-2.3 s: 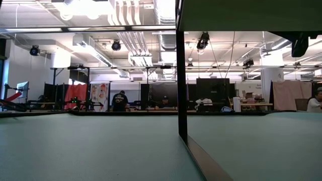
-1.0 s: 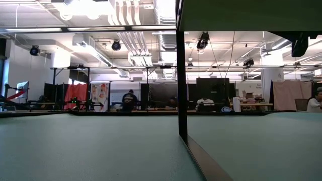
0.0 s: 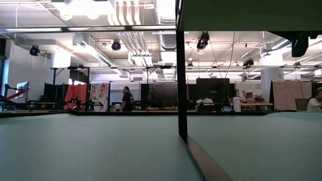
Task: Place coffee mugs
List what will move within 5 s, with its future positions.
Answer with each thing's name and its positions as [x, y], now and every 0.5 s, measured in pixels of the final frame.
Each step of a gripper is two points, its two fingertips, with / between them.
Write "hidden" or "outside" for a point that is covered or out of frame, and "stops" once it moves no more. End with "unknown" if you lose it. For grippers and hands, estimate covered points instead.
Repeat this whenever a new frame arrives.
white mug with blue leaf pattern: hidden hidden [77, 29] [115, 21] [149, 9] hidden hidden hidden hidden hidden hidden

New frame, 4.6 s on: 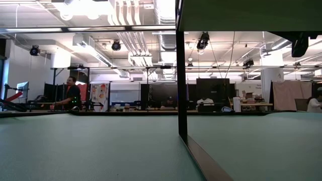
white mug with blue leaf pattern: hidden hidden [210, 44] [237, 96] [208, 102] [189, 106] stops
robot's left gripper: outside outside outside outside outside [144, 28]/[144, 25] [125, 52]/[125, 49] [126, 57]/[126, 54] [139, 34]/[139, 32] [139, 35]/[140, 33] [139, 37]/[139, 35]
robot's right gripper: [268, 29]/[267, 32] [268, 29]/[267, 32] [268, 29]/[267, 32] [268, 29]/[267, 32] [268, 29]/[267, 32] [268, 29]/[267, 32] [268, 29]/[267, 32] [268, 29]/[267, 32] [267, 29]/[267, 32] [262, 22]/[262, 24] [243, 26]/[245, 32]

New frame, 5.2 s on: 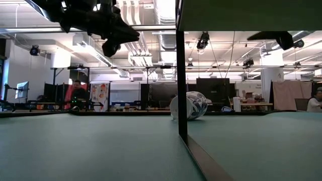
white mug with blue leaf pattern: [189, 106] [189, 106] [189, 106] [189, 106] [188, 105] [189, 103] [197, 97] [215, 91] [226, 98] [223, 101] [223, 101]
robot's left gripper: [138, 39]/[138, 37] [137, 38]/[137, 35] [135, 41]/[135, 38] [135, 41]/[135, 38] [135, 41]/[135, 38] [135, 41]/[135, 38] [135, 41]/[135, 38] [135, 42]/[135, 39] [134, 42]/[134, 39] stops
robot's right gripper: [238, 35]/[242, 44] [224, 64]/[230, 73] [208, 73]/[212, 82] [195, 84]/[198, 92] [188, 82]/[190, 90] [187, 83]/[187, 85] [192, 82]/[192, 82] [202, 72]/[202, 72] [212, 94]/[212, 94] [201, 76]/[204, 79] [217, 83]/[222, 84]

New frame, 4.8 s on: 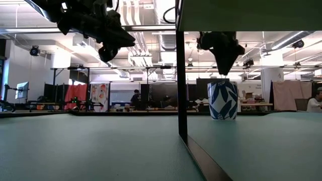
white mug with blue leaf pattern: [223, 101] [223, 101] [222, 95] [218, 70] [213, 33] [216, 13] [215, 6] hidden hidden hidden hidden
robot's left gripper: [133, 44]/[133, 41] [133, 45]/[133, 42] [133, 45]/[133, 42] [133, 45]/[133, 43] [133, 46]/[133, 43] [130, 50]/[130, 47] [130, 46]/[130, 43] stops
robot's right gripper: [213, 77]/[217, 78] [215, 89]/[220, 90] [217, 95]/[218, 95] [210, 69]/[210, 69] [207, 26]/[207, 27] [217, 2]/[217, 2] outside outside outside outside outside

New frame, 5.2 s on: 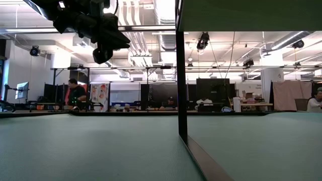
robot's left gripper: [128, 46]/[128, 43] [128, 45]/[128, 42] [128, 44]/[128, 41] [130, 42]/[130, 39] [132, 44]/[132, 41] [133, 42]/[134, 39] [133, 42]/[134, 39] [133, 42]/[134, 39] [133, 42]/[133, 39] [131, 41]/[130, 39] [106, 50]/[106, 48]
robot's right gripper: outside outside outside [242, 7]/[241, 14] [252, 43]/[250, 50] [255, 62]/[253, 68] [248, 70]/[247, 75] [246, 72]/[245, 77] stops

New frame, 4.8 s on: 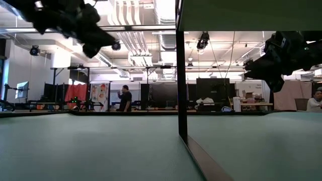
robot's left gripper: [115, 43]/[115, 41] [102, 54]/[102, 52] [99, 63]/[99, 62] [99, 67]/[99, 65] [89, 73]/[89, 72] [87, 57]/[87, 56] stops

